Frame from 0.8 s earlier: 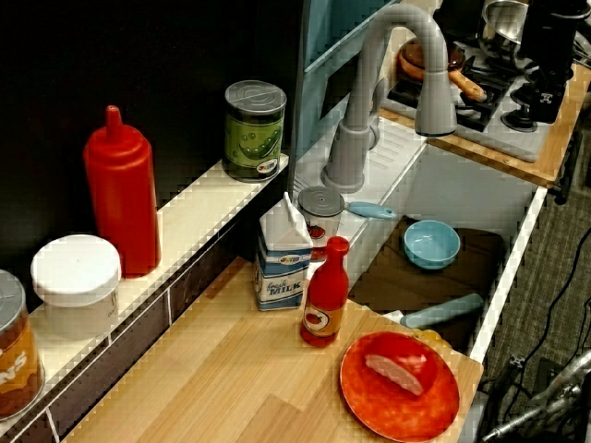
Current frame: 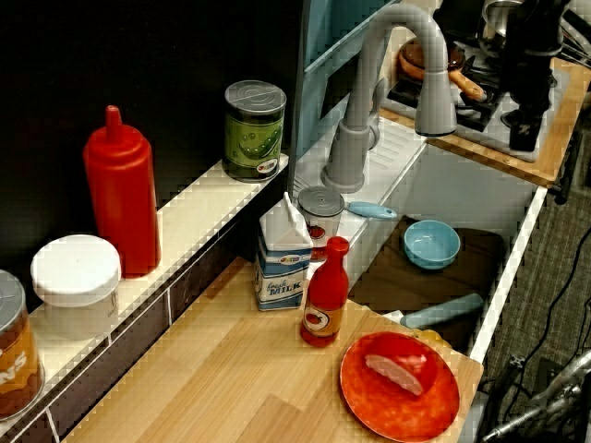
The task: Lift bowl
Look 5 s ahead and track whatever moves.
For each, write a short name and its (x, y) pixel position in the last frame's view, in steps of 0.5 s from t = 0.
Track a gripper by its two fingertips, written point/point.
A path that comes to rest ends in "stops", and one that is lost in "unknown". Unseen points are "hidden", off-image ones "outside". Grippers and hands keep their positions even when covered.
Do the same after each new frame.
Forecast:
black robot gripper: (522, 150)/(517, 135) (487, 161)/(484, 145) (469, 183)/(468, 166) (478, 221)/(475, 203) (487, 259)/(483, 240) (479, 268)/(475, 248) (464, 266)/(460, 245) (452, 266)/(448, 245) (451, 279)/(446, 254) (451, 292)/(444, 263) (440, 295)/(435, 269)

